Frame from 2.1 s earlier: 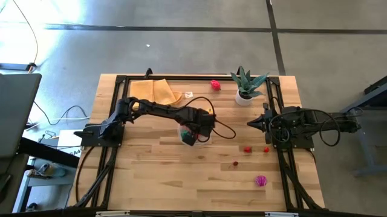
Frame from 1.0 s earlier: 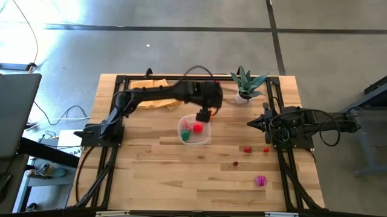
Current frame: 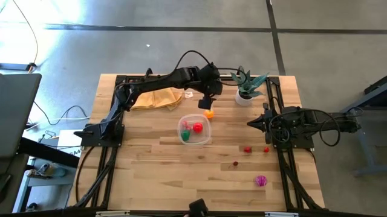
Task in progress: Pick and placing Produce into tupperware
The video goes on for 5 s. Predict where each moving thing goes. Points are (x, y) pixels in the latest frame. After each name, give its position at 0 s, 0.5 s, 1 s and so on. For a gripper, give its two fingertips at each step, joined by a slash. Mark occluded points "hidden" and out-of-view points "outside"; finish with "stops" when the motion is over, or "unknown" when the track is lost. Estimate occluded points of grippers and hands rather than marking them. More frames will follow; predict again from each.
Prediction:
robot's left gripper: (218, 88)/(216, 100) (212, 103)/(210, 113) (215, 102)/(213, 113) (212, 102)/(214, 112) (211, 105)/(212, 115) (211, 106)/(212, 116) (211, 106)/(212, 118) (209, 107)/(210, 120) stops

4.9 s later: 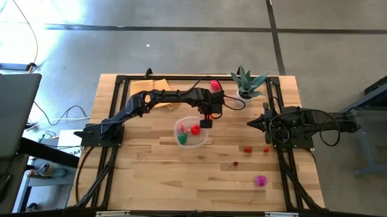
robot's left gripper: (210, 108)/(209, 122) (211, 110)/(213, 123) (212, 107)/(219, 119) (210, 110)/(221, 118) (204, 113)/(218, 117) (200, 112)/(214, 117) (202, 115)/(215, 121) (202, 115)/(215, 121) stops

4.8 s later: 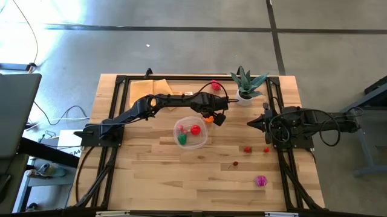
robot's left gripper: (204, 112)/(215, 120) (204, 116)/(213, 121) (205, 115)/(212, 120) (206, 115)/(213, 120) (205, 113)/(215, 120) (206, 114)/(214, 119) (206, 114)/(213, 118) (207, 113)/(214, 117) (204, 109)/(211, 115) (194, 118)/(200, 125) (187, 129)/(193, 136)

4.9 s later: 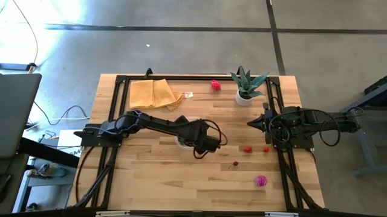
robot's left gripper: (188, 128)/(194, 135) (189, 128)/(195, 136) (189, 131)/(195, 139) (189, 132)/(195, 140) (189, 132)/(195, 140) (188, 131)/(195, 140) (189, 127)/(195, 135) (189, 113)/(191, 122) (183, 93)/(184, 101) (180, 102)/(181, 107) (161, 118)/(160, 123)

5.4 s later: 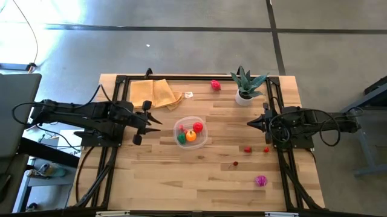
robot's right gripper: (247, 124)/(247, 124) (247, 124)/(247, 124) (247, 124)/(247, 124) (247, 114)/(247, 114) (261, 89)/(261, 89) (240, 52)/(240, 52) (216, 48)/(216, 48) (216, 71)/(216, 71) (213, 83)/(214, 82) (213, 84)/(217, 79) (212, 84)/(217, 79)

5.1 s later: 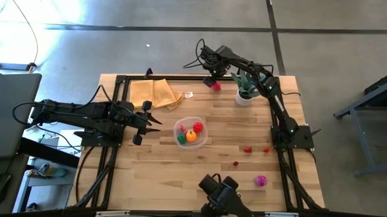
pinkish-red toy fruit: (215, 85) (216, 85) (216, 86) (216, 85) (216, 83) (215, 81) (206, 94) (198, 108) (191, 118) (187, 121) (184, 123)
robot's right gripper: (212, 85)/(217, 80) (212, 89)/(218, 84) (213, 90)/(218, 85) (213, 90)/(218, 85) (213, 90)/(218, 86) (212, 85)/(216, 81) (203, 86)/(206, 80) (196, 116)/(196, 109) (191, 124)/(190, 116) (186, 126)/(185, 119) (184, 128)/(182, 121)

